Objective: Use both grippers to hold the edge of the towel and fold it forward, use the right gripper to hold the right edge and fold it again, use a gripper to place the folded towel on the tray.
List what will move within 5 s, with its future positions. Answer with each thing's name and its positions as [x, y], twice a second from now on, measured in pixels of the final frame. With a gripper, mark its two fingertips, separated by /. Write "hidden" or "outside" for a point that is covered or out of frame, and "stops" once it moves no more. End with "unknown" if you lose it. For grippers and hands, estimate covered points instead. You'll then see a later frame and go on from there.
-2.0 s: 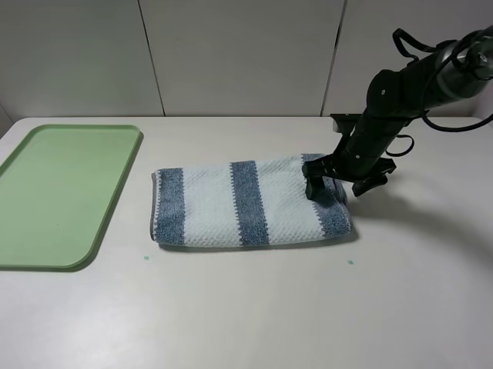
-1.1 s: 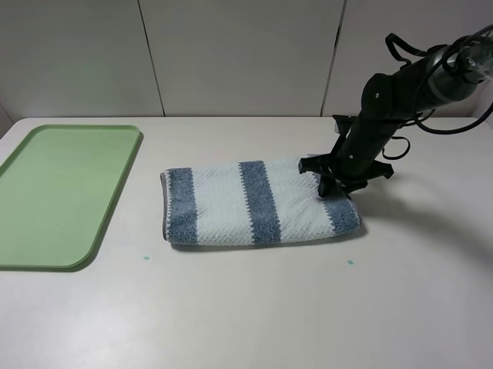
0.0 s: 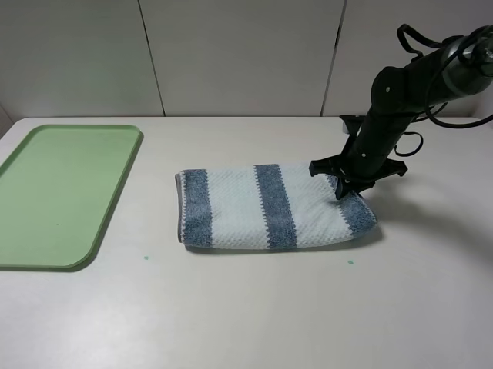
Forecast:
blue and white striped towel: [274, 206] [310, 205] [335, 202] [335, 202] [319, 204] [307, 204] [299, 204] [292, 204] stops
right gripper: [339, 198]/[346, 197] [374, 187]/[382, 185] [398, 178]/[406, 176] [386, 170]/[394, 169] [349, 174]/[357, 171] [325, 174]/[333, 171] [307, 174]/[314, 172] [291, 174]/[298, 172] [288, 174]/[295, 171] [276, 173]/[300, 170] [264, 173]/[305, 169]

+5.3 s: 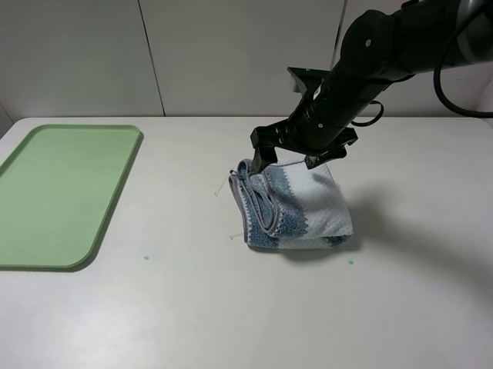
right gripper: [256, 172]/[309, 168] [259, 172]/[310, 168] [258, 172]/[311, 169] [259, 173]/[312, 170] [266, 177]/[319, 169] [286, 173]/[340, 158] [350, 224]/[396, 220] [420, 265]/[452, 270] [481, 272]/[491, 278] outside outside

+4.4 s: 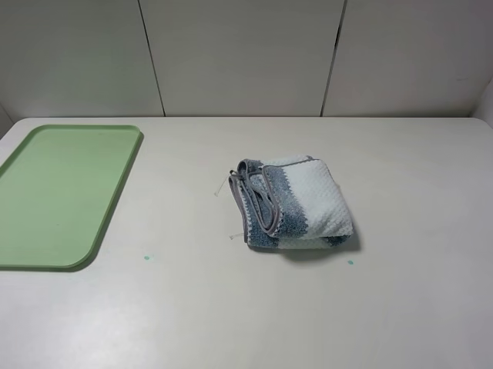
left gripper: outside outside outside outside outside outside outside outside [204, 188]/[148, 204] [222, 190]/[167, 203] [253, 194]/[199, 200]

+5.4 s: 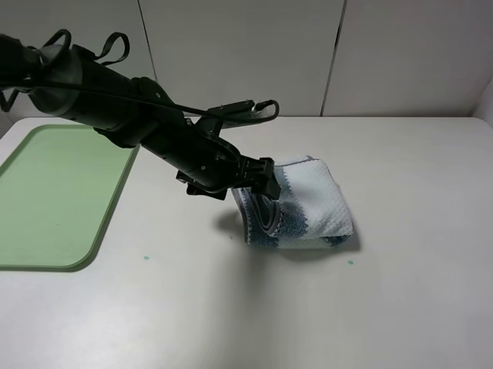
blue and white striped towel: [291, 204] [295, 204] [299, 203] [303, 203] [302, 202] [300, 201] [291, 203] [263, 198] [223, 185] [184, 174] [147, 169]
left gripper: [277, 197]/[224, 198] [287, 200]/[235, 202] [297, 203]/[246, 206] [307, 206]/[258, 210] [296, 209]/[271, 213] [287, 211]/[276, 214] [277, 212]/[267, 215] [251, 204]/[241, 207] [212, 188]/[201, 191] [174, 176]/[163, 179] [138, 170]/[126, 174]

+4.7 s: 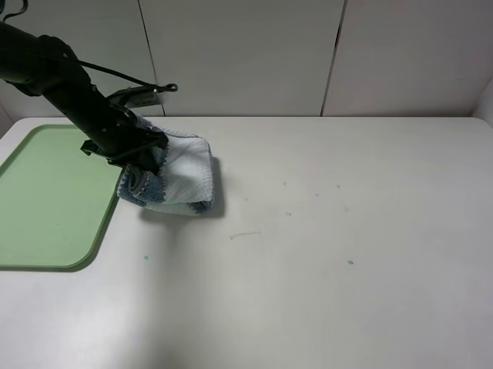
blue and white striped towel: [167, 170] [132, 168] [96, 167] [63, 169] [58, 169] [57, 175] stops
left gripper: [157, 171]/[146, 175] [122, 169]/[111, 173] [85, 170]/[73, 173] [52, 173]/[40, 176] [50, 173]/[28, 175] [61, 176]/[7, 175] [60, 178]/[6, 178] outside outside [15, 110]/[0, 119] [14, 124]/[0, 135]

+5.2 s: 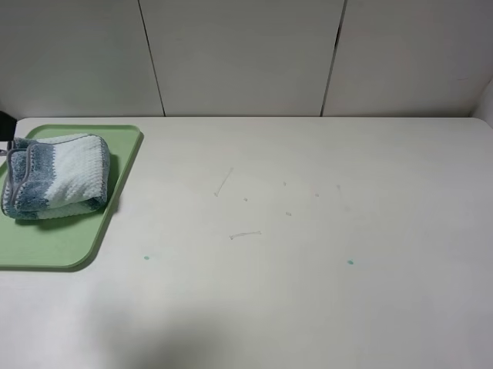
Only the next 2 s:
left gripper: [13, 135]/[0, 146] [12, 202]/[0, 217] outside outside outside

